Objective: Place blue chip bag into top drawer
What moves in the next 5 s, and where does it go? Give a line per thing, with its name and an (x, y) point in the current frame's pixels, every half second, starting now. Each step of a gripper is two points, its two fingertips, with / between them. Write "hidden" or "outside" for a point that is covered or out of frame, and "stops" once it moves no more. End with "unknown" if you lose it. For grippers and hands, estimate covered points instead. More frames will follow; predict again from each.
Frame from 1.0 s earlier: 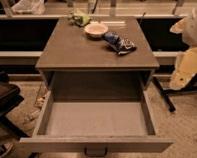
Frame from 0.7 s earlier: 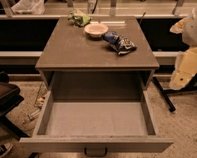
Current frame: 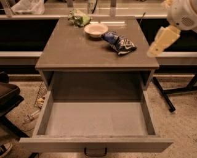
blue chip bag: (119, 43) (119, 43) (119, 43) (119, 43) (119, 43) (118, 44) (117, 44) (116, 44) (116, 44) (118, 43) (125, 46)
robot gripper with yellow fingers: (150, 55)/(163, 5) (139, 44)/(155, 0) (130, 45)/(145, 3) (120, 46)/(133, 10) (114, 49)/(124, 23) (109, 50)/(116, 34) (109, 48)/(112, 38) (109, 46)/(111, 39) (109, 45)/(111, 39) (113, 42)/(116, 35) (121, 44)/(124, 35)

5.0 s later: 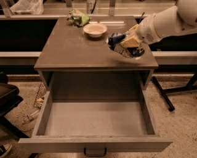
blue chip bag: (125, 46) (126, 71) (120, 96) (117, 97) (103, 102) (98, 103) (96, 103) (94, 107) (90, 116) stops
robot gripper with yellow fingers: (121, 44)/(124, 35) (124, 70)/(125, 60) (118, 96)/(117, 86) (115, 97)/(114, 88) (101, 102)/(101, 93) (96, 102)/(96, 94) (94, 103)/(94, 94) (94, 107)/(95, 91) (97, 118)/(97, 82) (98, 117)/(98, 80) (106, 105)/(108, 67)

